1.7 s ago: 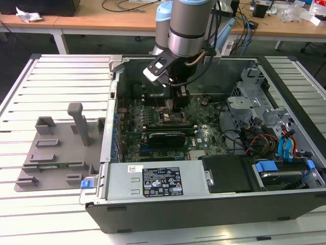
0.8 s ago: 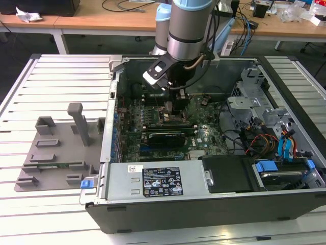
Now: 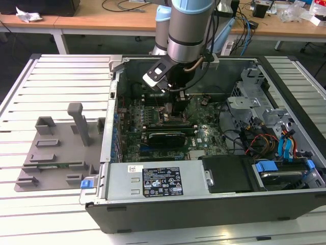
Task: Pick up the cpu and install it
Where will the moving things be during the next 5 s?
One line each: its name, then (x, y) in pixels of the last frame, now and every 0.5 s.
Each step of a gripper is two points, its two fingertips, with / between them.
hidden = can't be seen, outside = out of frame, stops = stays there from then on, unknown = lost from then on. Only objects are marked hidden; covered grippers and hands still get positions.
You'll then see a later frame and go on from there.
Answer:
gripper: (174, 118)/(172, 107) (174, 119)/(171, 107) (174, 121)/(171, 110) (173, 121)/(171, 110) (172, 123)/(171, 112) stops

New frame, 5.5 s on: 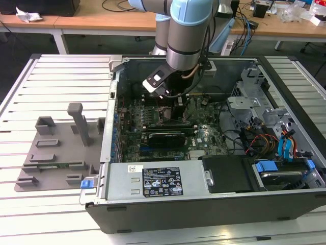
metal CPU socket cover frame: (190, 109) (190, 109) (190, 109) (190, 109) (190, 109) (190, 109) (190, 109) (190, 109) (186, 110) (181, 111) (176, 112)
gripper: (173, 123)/(171, 110) (173, 117)/(172, 106) (174, 109)/(173, 104) (174, 101)/(174, 100) (174, 96)/(174, 96) (175, 95)/(175, 95) (185, 95)/(185, 95) (199, 96)/(199, 96) (201, 102)/(201, 101) (199, 103)/(199, 103) (188, 104)/(188, 103)

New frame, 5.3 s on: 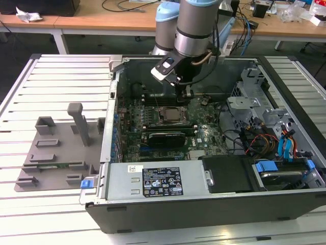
gripper: (178, 108)/(178, 108) (171, 112)/(171, 112) (166, 116)/(166, 116) (166, 116)/(166, 116) (166, 117)/(166, 117) (168, 117)/(168, 117) (171, 114)/(171, 114) (172, 105)/(172, 105) (172, 102)/(172, 101) stops

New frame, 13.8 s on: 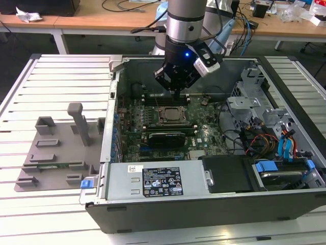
gripper: (175, 102)/(175, 102) (175, 102)/(175, 102) (176, 102)/(175, 102) (175, 103)/(175, 103) (175, 103)/(175, 103) (175, 103)/(174, 103) (174, 101)/(174, 101) (173, 101)/(173, 101) (168, 102)/(167, 102) (164, 102)/(164, 102) (160, 102)/(160, 102)

